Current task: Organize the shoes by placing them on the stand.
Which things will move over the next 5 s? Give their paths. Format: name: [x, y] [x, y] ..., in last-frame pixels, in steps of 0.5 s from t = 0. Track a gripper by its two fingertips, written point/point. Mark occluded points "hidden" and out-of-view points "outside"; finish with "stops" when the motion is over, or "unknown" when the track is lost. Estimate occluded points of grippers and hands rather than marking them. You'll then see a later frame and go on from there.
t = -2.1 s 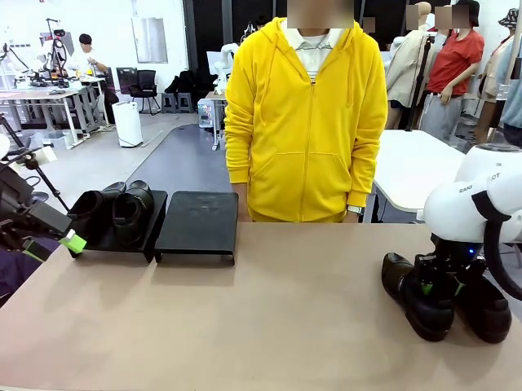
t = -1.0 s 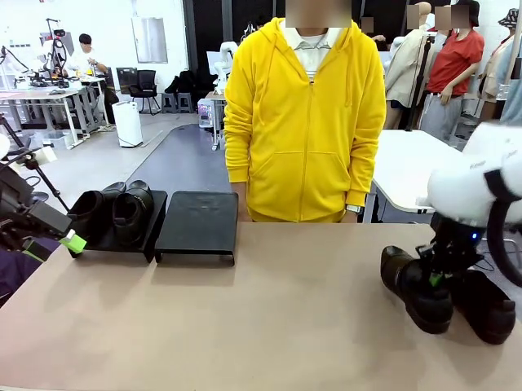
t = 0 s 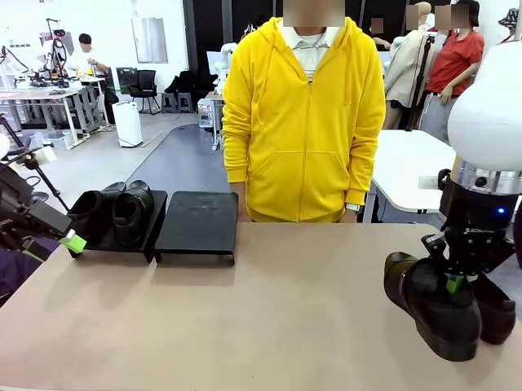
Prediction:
black leather shoe: [434, 306] [327, 310] [263, 304] [259, 299] [255, 305] [249, 311] [251, 314] [253, 317] stops
robot's right gripper: [456, 292]/[453, 292] [361, 298]/[359, 298] [269, 303]/[267, 303] [277, 296]/[276, 296] [276, 301]/[274, 300] [264, 308]/[263, 308] [268, 311]/[256, 309] [299, 292]/[265, 284] [423, 272]/[391, 258] [449, 255]/[424, 231] [446, 259]/[421, 235]

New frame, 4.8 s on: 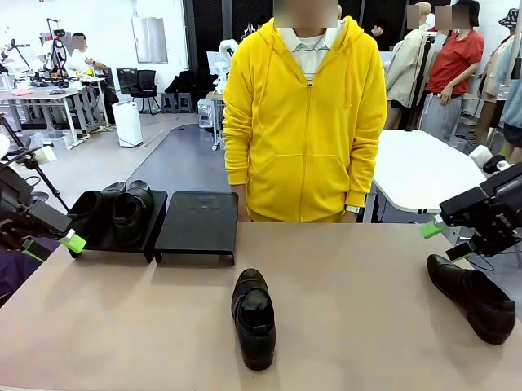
robot's left gripper: [79, 248]/[49, 255] [79, 248]/[49, 255] [90, 241]/[58, 253] [249, 256]/[210, 272] [278, 264]/[240, 273] [279, 268]/[241, 277] [295, 289]/[255, 299] [294, 301]/[255, 311] [290, 308]/[258, 316] [280, 315]/[267, 318] [275, 318]/[274, 319]

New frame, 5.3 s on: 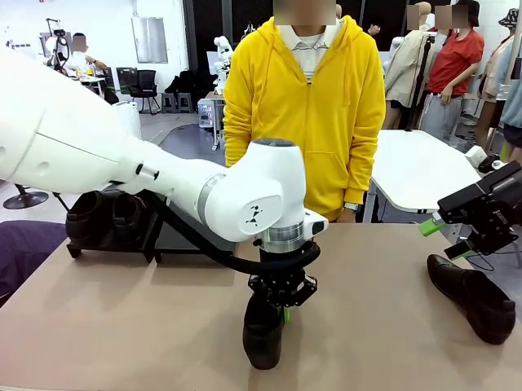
black leather shoe: [263, 317] [205, 239] [151, 226] [153, 228] [152, 215] [162, 203] [172, 213] [174, 211] stops
robot's left gripper: [284, 315]/[282, 315] [230, 247]/[228, 247] [164, 232]/[162, 232] [165, 233]/[163, 233] [161, 213]/[160, 213] [180, 204]/[179, 204] [183, 211]/[182, 211] [185, 209]/[183, 209] [189, 209]/[181, 208] [198, 204]/[176, 203] [206, 193]/[176, 190]

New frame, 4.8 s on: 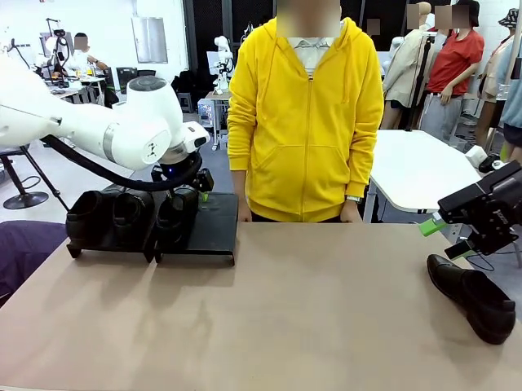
robot's left gripper: [204, 198]/[174, 195] [198, 195]/[166, 197] [98, 244]/[64, 257] [87, 241]/[54, 255] stops
robot's right gripper: [446, 256]/[422, 232] [446, 256]/[422, 232] [446, 256]/[422, 232] [446, 256]/[422, 232] [446, 256]/[422, 232] [446, 256]/[422, 232] [457, 265]/[423, 267] [462, 259]/[428, 262] [477, 279]/[441, 282] [482, 286]/[446, 287] [483, 298]/[447, 296]

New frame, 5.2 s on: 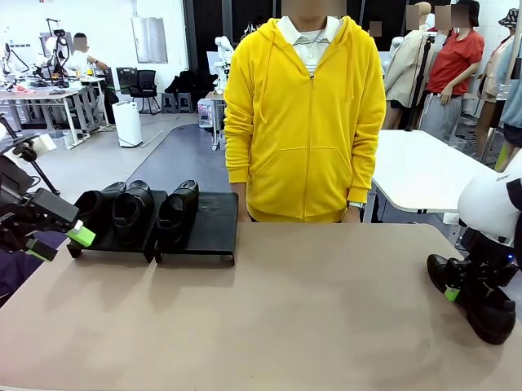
black leather shoe: [474, 299] [473, 299] [475, 293] [488, 263] [504, 235] [459, 243] [353, 260] [291, 285] [285, 301] [283, 309] [278, 314]
robot's right gripper: [479, 299]/[448, 297] [469, 302]/[456, 301] [466, 301]/[465, 301] [490, 254]/[489, 254] [503, 234]/[501, 234] [473, 232]/[471, 232] [325, 260]/[323, 260] [275, 290]/[273, 290] [271, 297]/[269, 297] [270, 311]/[269, 311] [266, 317]/[264, 317]

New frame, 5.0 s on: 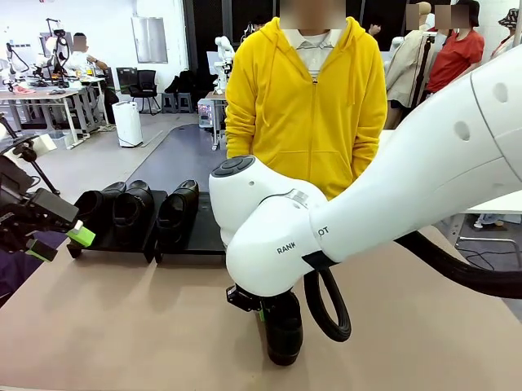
robot's left gripper: [89, 242]/[55, 255] [89, 242]/[55, 255] [88, 242]/[55, 255] [88, 242]/[55, 255] [88, 242]/[55, 255] [88, 242]/[55, 255] [88, 242]/[55, 255] [156, 268]/[116, 277] [268, 278]/[228, 282] [282, 298]/[240, 298] [272, 318]/[231, 317]
robot's right gripper: [266, 317]/[264, 317] [272, 310]/[250, 313] [345, 275]/[305, 273] [485, 285]/[452, 263] [509, 272]/[474, 247] [516, 270]/[481, 244] stops

